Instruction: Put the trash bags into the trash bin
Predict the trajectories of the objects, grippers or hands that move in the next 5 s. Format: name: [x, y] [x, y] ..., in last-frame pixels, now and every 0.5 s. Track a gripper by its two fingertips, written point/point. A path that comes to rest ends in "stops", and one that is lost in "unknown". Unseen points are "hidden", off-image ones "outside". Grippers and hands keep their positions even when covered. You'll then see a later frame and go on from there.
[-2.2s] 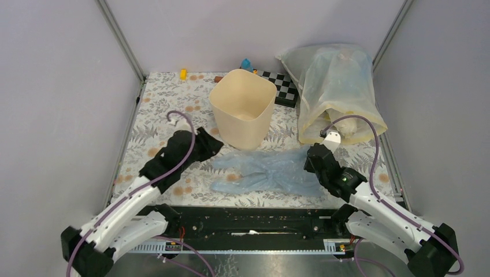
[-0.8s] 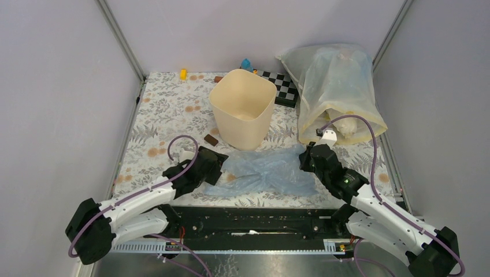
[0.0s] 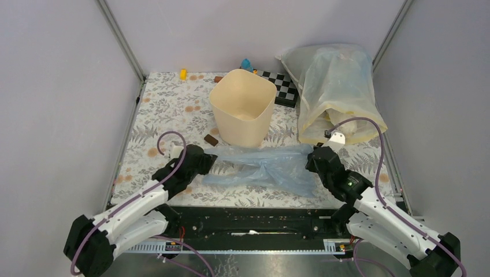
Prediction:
robot's left gripper: [215, 155]/[215, 155] [207, 153]/[207, 153] [245, 176]/[257, 177] [251, 175]/[266, 176] [236, 168]/[240, 167] [225, 167]/[236, 163] [256, 176]/[268, 175] [255, 165]/[263, 160] [246, 165]/[246, 164] [227, 162]/[232, 160] [231, 171]/[242, 168]
robot's right gripper: [310, 155]/[310, 155] [320, 157]/[320, 157] [309, 156]/[309, 156] [308, 153]/[308, 153] [313, 154]/[313, 154] [313, 154]/[313, 154] [311, 153]/[311, 153] [311, 152]/[311, 152] [313, 153]/[313, 153] [315, 153]/[315, 153] [308, 152]/[311, 153]

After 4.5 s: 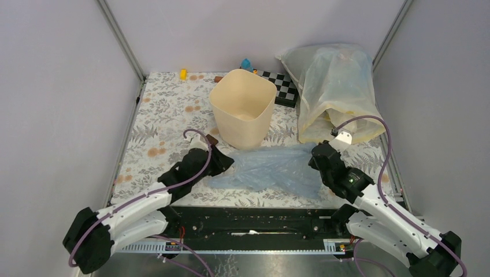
blue plastic trash bag: [273, 169] [270, 169] [261, 159] [252, 147] [221, 106] [219, 88] [228, 85] [233, 83] [240, 84] [245, 86] [244, 87]
robot's left gripper: [227, 162]/[233, 160] [232, 172]/[242, 169] [233, 172]/[233, 172] [222, 147]/[222, 147] [188, 92]/[188, 92] [208, 65]/[208, 65] [235, 64]/[235, 64] [252, 73]/[252, 73] [266, 84]/[266, 84] [277, 103]/[277, 103] [279, 109]/[279, 109]
robot's right gripper: [315, 153]/[315, 153] [307, 152]/[312, 154] [306, 156]/[306, 156] [288, 129]/[288, 129] [263, 71]/[263, 71] [253, 61]/[253, 61] [250, 94]/[257, 93] [262, 78]/[278, 74] [276, 82]/[293, 80] [280, 79]/[298, 77] [276, 70]/[293, 68]

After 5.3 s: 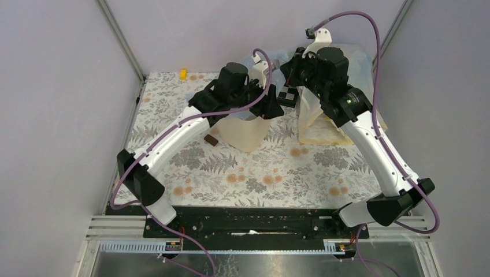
blue plastic trash bag: [244, 87] [248, 86] [248, 86] [249, 86] [248, 87] [245, 94] [246, 98] [245, 101] [244, 107] stops
robot's left gripper: [275, 107]/[284, 112] [233, 74]/[254, 76] [182, 93]/[195, 84] [211, 95]/[226, 85] [200, 92]/[200, 92] [202, 117]/[202, 117] [197, 130]/[197, 130] [207, 133]/[207, 133] [216, 129]/[216, 129] [204, 140]/[204, 140] [192, 114]/[205, 107]
robot's right gripper: [282, 66]/[282, 66] [283, 68]/[283, 68] [282, 71]/[282, 71] [282, 72]/[282, 72] [290, 74]/[290, 74] [302, 95]/[302, 95] [305, 106]/[305, 106] [298, 108]/[298, 108] [294, 114]/[294, 114] [292, 116]/[292, 116] [288, 99]/[301, 98]

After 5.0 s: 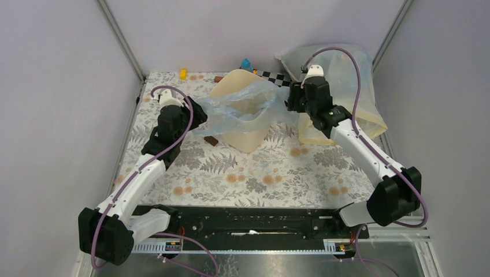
cream trash bin: [243, 109] [243, 109] [243, 109] [243, 109] [244, 112] [247, 120] stops
robot's left gripper: [193, 114]/[205, 108] [195, 109]/[199, 107] [198, 96]/[198, 96] [202, 99]/[202, 99] [220, 105]/[220, 105] [229, 109]/[229, 109] [226, 114]/[226, 114] [219, 121]/[219, 121] [208, 119]/[212, 117] [205, 125]/[212, 121] [208, 129]/[215, 124]
robot's right gripper: [289, 100]/[302, 99] [280, 86]/[285, 84] [277, 74]/[277, 74] [268, 73]/[268, 73] [260, 87]/[260, 87] [263, 104]/[263, 104] [264, 107]/[264, 107] [270, 110]/[271, 110] [282, 96]/[293, 96] [290, 117]/[302, 117] [280, 128]/[291, 129]

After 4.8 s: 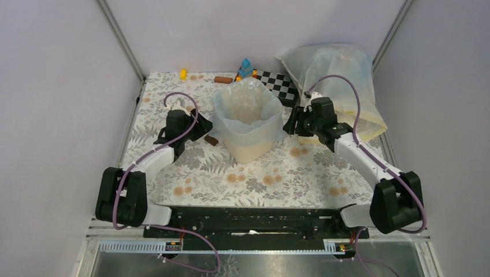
robot's left gripper: [205, 129]/[213, 124] [215, 135]/[216, 134] [212, 136]/[216, 133] [204, 129]/[210, 126] [210, 135]/[218, 132] [209, 141]/[219, 137] [211, 143]/[222, 140] stops
robot's right gripper: [284, 128]/[295, 129] [279, 133]/[285, 134] [281, 131]/[294, 132] [295, 86]/[295, 86] [250, 110]/[250, 110] [247, 128]/[247, 128] [249, 137]/[249, 137] [250, 142]/[250, 142] [249, 146]/[249, 146] [246, 145]/[246, 145] [250, 150]/[250, 150]

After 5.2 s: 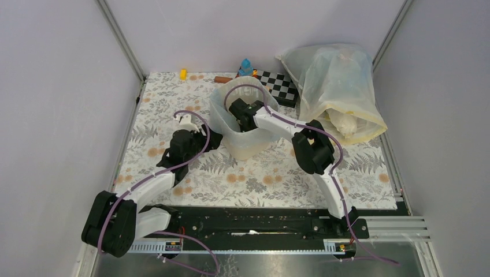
blue plastic trash bag: [245, 114] [245, 114] [246, 109] [245, 109] [244, 110] [244, 110] [244, 110] [245, 109] [247, 107] [254, 108] [255, 111]
robot's left gripper: [210, 137]/[222, 135] [210, 137]/[221, 135] [211, 137]/[222, 135] [212, 137]/[224, 136] [213, 139]/[224, 137] [207, 123]/[221, 116] [208, 114]/[221, 107] [214, 103]/[216, 102] [221, 102]/[223, 102] [224, 104]/[226, 103] [224, 106]/[226, 105]
robot's right gripper: [251, 151]/[251, 151] [251, 150]/[251, 150] [248, 146]/[250, 144] [246, 143]/[251, 141] [247, 148]/[252, 145] [247, 148]/[252, 145] [247, 148]/[251, 145] [245, 145]/[250, 143] [243, 140]/[248, 138] [242, 132]/[248, 130] [242, 113]/[250, 110]

